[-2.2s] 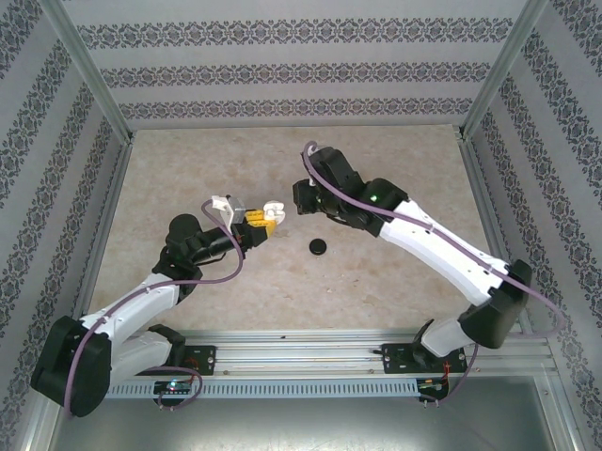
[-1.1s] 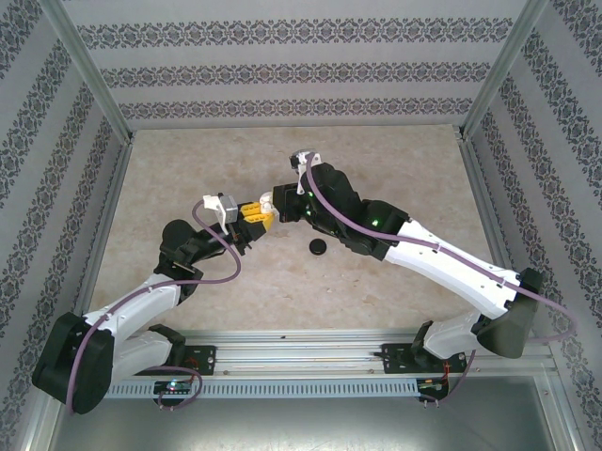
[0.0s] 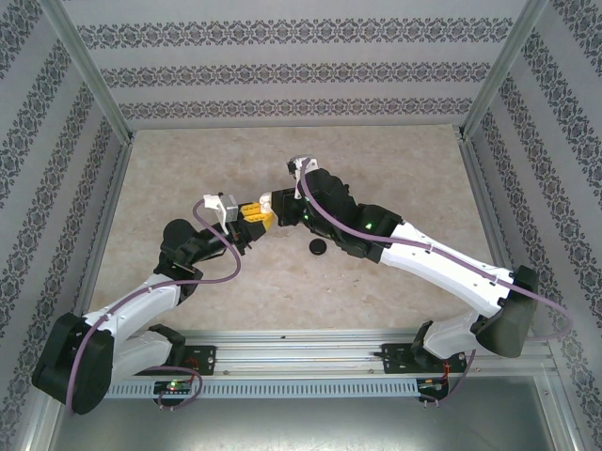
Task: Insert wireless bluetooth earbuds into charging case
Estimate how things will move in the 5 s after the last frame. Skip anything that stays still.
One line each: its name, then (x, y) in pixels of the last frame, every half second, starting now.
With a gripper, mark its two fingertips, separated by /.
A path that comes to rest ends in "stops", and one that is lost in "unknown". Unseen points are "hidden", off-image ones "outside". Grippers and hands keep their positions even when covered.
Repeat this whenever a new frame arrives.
white round charging case: (269, 203) (269, 204) (269, 204) (269, 204) (274, 210) (277, 212) (278, 212) (276, 213) (273, 213) (257, 211) (242, 209)
robot's left gripper: (269, 208)/(271, 212) (269, 209)/(271, 212) (269, 209)/(271, 213) (268, 208)/(271, 212) (272, 214)/(274, 219) (277, 217)/(278, 221) (276, 215)/(278, 219) (274, 215)/(276, 219) (272, 216)/(274, 219) (262, 225)/(265, 227) (236, 226)/(239, 225)
robot's right gripper: (273, 196)/(276, 196) (270, 200)/(274, 199) (269, 202)/(279, 200) (268, 201)/(282, 199) (297, 180)/(309, 182) (275, 195)/(282, 198) (274, 195)/(280, 197) (274, 201)/(280, 204) (295, 195)/(302, 197) (307, 209)/(317, 212) (287, 238)/(298, 239)

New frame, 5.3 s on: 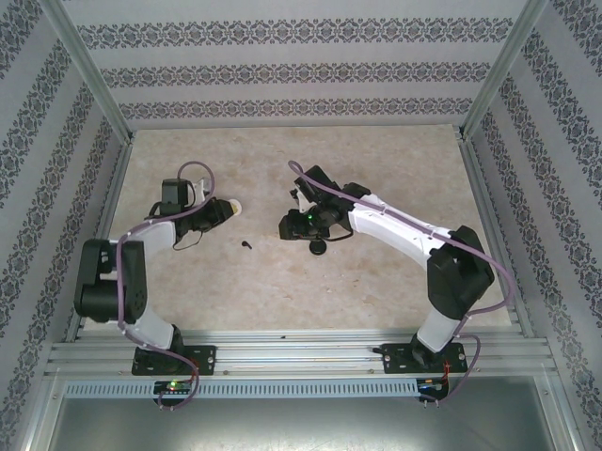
robot's left gripper: (231, 211)/(234, 210) (222, 208)/(225, 206) (208, 212)/(222, 206) (216, 231)/(232, 227) (251, 256)/(267, 256) (258, 258)/(274, 257) (262, 255)/(278, 254) (262, 254)/(277, 254) (265, 253)/(280, 253) (273, 231)/(285, 237) (290, 219)/(302, 230)
robot's right gripper: (283, 236)/(296, 236) (302, 237)/(316, 237) (312, 247)/(329, 246) (314, 243)/(334, 242) (312, 245)/(332, 243) (308, 244)/(330, 241) (309, 251)/(330, 248) (310, 252)/(329, 249) (312, 250)/(327, 249) (296, 219)/(310, 223) (294, 202)/(307, 208)

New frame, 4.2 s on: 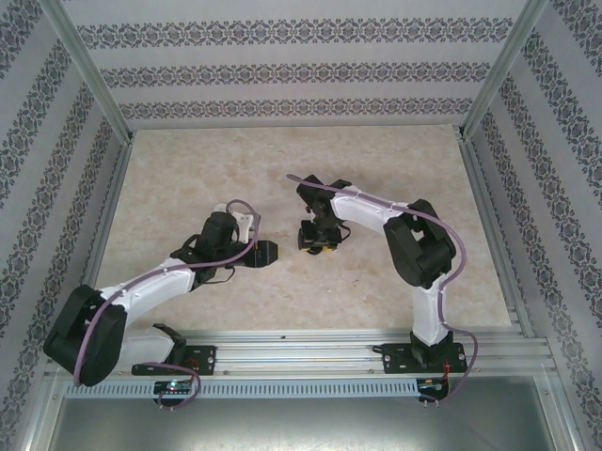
black round charging case: (314, 247) hidden hidden hidden hidden hidden (292, 196) (291, 193) (288, 191) (290, 193) (288, 200)
robot's left gripper: (266, 249)/(279, 250) (280, 228)/(292, 237) (296, 213)/(308, 223) (304, 204)/(312, 212) (310, 206)/(313, 209) (292, 196)/(294, 199) (291, 199)/(292, 201) (291, 195)/(291, 197) (287, 193)/(287, 195) (275, 188)/(275, 194) (273, 196)/(273, 209)
robot's right gripper: (306, 248)/(320, 249) (296, 202)/(309, 207) (296, 203)/(309, 209) (298, 205)/(311, 211) (300, 203)/(313, 210) (313, 180)/(327, 186) (297, 180)/(305, 184) (294, 187)/(298, 188) (291, 186)/(293, 186) (294, 192)/(296, 192) (292, 196)/(294, 194)

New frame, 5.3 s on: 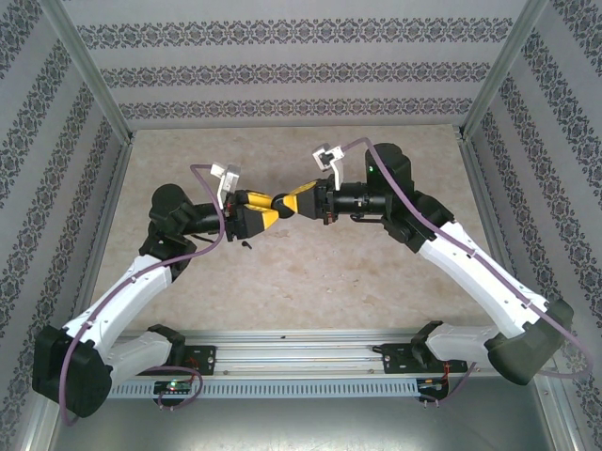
black round charging case: (283, 206) (280, 210) (281, 210) (278, 214) (274, 219) (266, 225) (240, 234) (224, 244) (224, 251) (227, 251) (234, 248)
black earbud: (246, 244) (246, 244) (246, 244) hidden hidden hidden hidden (246, 244) (246, 244) (254, 248) (269, 253)
robot's left gripper: (277, 204)/(277, 214) (278, 208)/(278, 214) (279, 211)/(278, 214) (273, 217)/(274, 220) (270, 224)/(270, 228) (263, 225)/(264, 229) (234, 235)/(237, 239) (219, 252)/(223, 255) (222, 258)/(225, 260) (223, 258)/(226, 261) (233, 249)/(236, 252)
robot's right gripper: (287, 200)/(289, 198) (283, 205)/(285, 203) (283, 205)/(285, 203) (279, 207)/(281, 206) (277, 206)/(283, 203) (280, 193)/(290, 191) (262, 221)/(277, 220) (233, 238)/(246, 232) (242, 246)/(255, 239) (247, 245)/(251, 242) (283, 252)/(286, 251)

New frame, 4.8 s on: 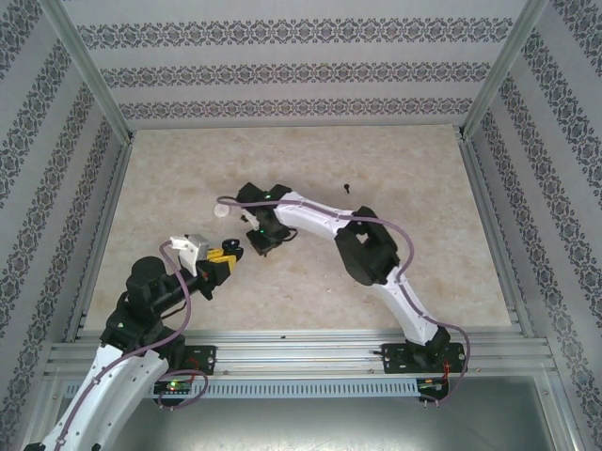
black round charging case: (231, 250) (238, 245) (244, 239) (249, 235) (249, 238) (249, 240) (249, 242) (251, 246) (255, 246) (260, 237) (265, 227)
black earbud: (265, 253) (274, 253) (283, 254) (290, 254) (288, 254) (287, 253) (287, 253) (288, 254) hidden hidden hidden
robot's left gripper: (229, 255)/(232, 258) (238, 245)/(241, 247) (247, 237)/(250, 240) (246, 239)/(248, 242) (244, 241)/(247, 244) (246, 244)/(248, 247) (245, 246)/(248, 249) (246, 249)/(248, 253) (253, 250)/(254, 254) (256, 245)/(258, 249) (264, 229)/(265, 233)
robot's right gripper: (264, 250)/(267, 249) (284, 253)/(292, 251) (289, 254)/(298, 252) (286, 254)/(296, 252) (288, 253)/(294, 252) (280, 251)/(289, 250) (280, 253)/(288, 252) (283, 253)/(288, 252) (284, 234)/(288, 233) (289, 215)/(293, 214) (278, 204)/(281, 203)

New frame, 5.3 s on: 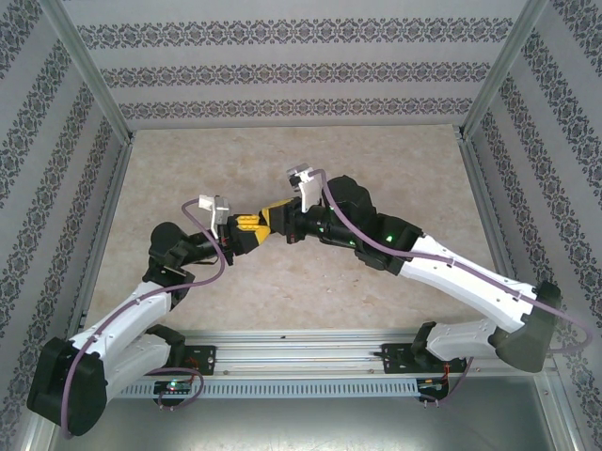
robot's right gripper: (265, 211)/(268, 210) (263, 214)/(265, 212) (262, 216)/(264, 214) (264, 221)/(266, 220) (260, 225)/(266, 222) (259, 223)/(270, 217) (287, 201)/(301, 199) (337, 191)/(352, 195) (336, 185)/(351, 186) (341, 183)/(355, 183) (345, 193)/(349, 193)

